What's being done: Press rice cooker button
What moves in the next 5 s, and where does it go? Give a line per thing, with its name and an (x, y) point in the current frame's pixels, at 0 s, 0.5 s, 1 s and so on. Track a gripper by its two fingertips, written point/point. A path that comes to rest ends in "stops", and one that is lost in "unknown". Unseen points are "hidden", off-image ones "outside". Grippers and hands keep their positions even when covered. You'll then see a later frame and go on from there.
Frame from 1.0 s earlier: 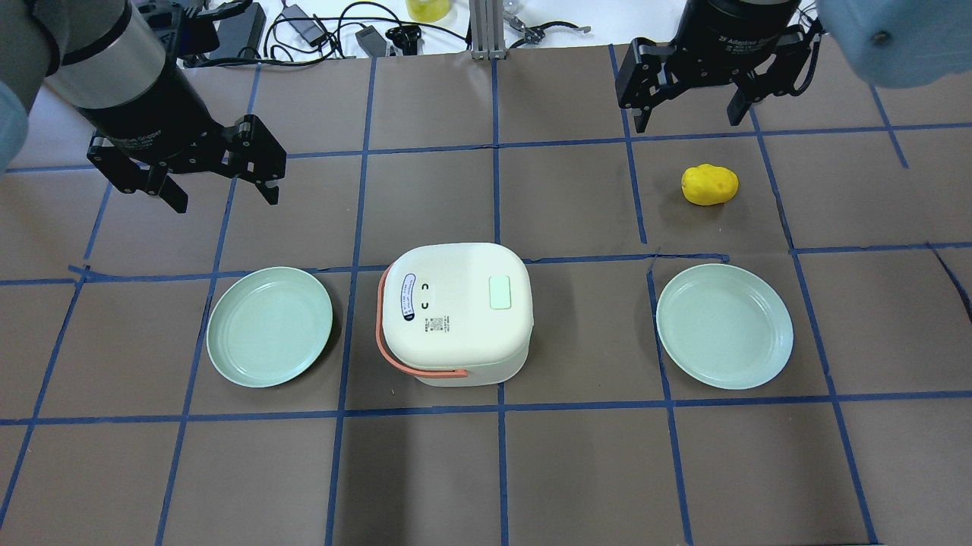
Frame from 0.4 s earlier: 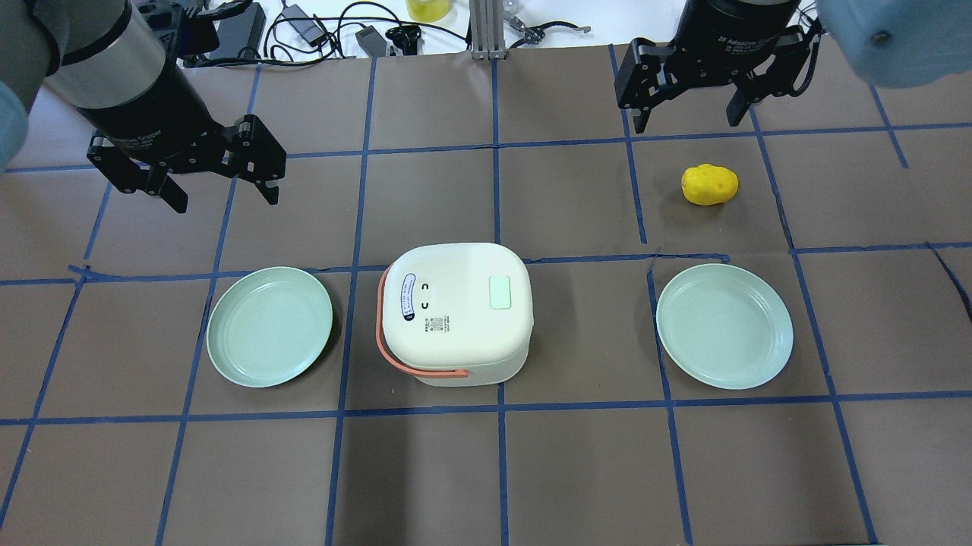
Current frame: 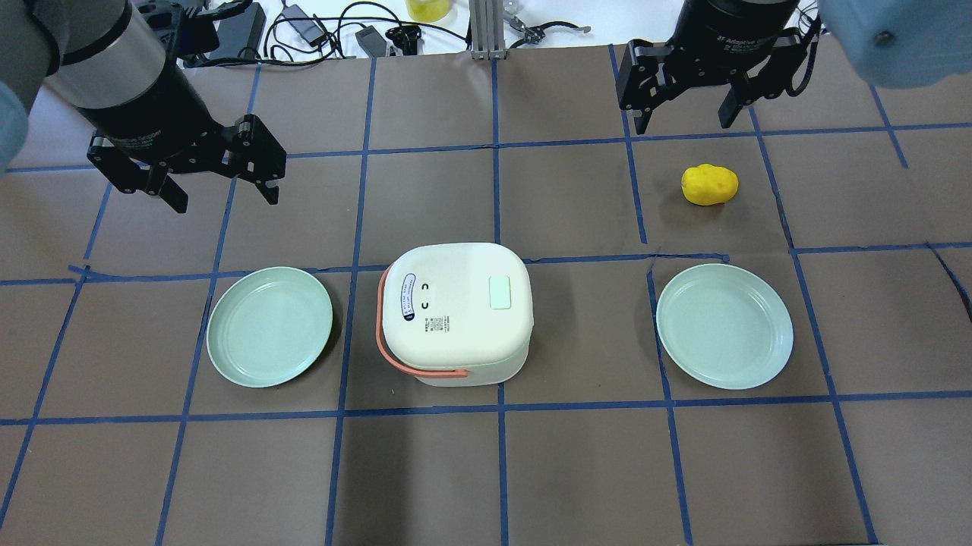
robot's right gripper: (643, 125)/(721, 120) (640, 124)/(718, 119) (638, 124)/(719, 118) (638, 124)/(718, 119) (637, 124)/(720, 118) (636, 123)/(722, 117) (617, 128)/(695, 128) (560, 190)/(566, 190) (509, 253)/(510, 253) (508, 279)/(508, 279) (500, 295)/(500, 295)

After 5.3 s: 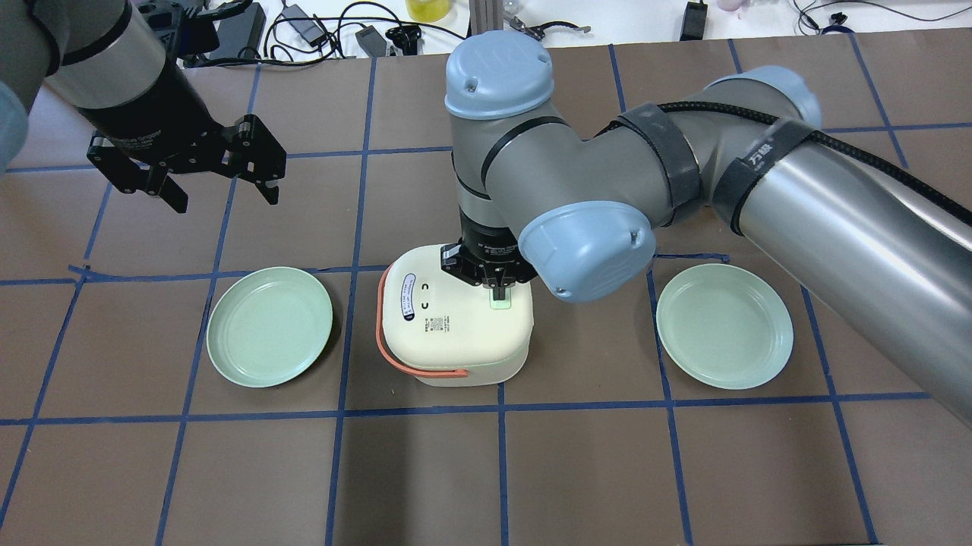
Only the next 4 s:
robot's right gripper: (501, 293)/(501, 293) (505, 293)/(505, 293) (506, 297)/(507, 297) (505, 284)/(506, 284) (518, 223)/(568, 221) (592, 146)/(673, 141) (643, 106)/(728, 105) (658, 104)/(745, 104) (659, 109)/(747, 108)

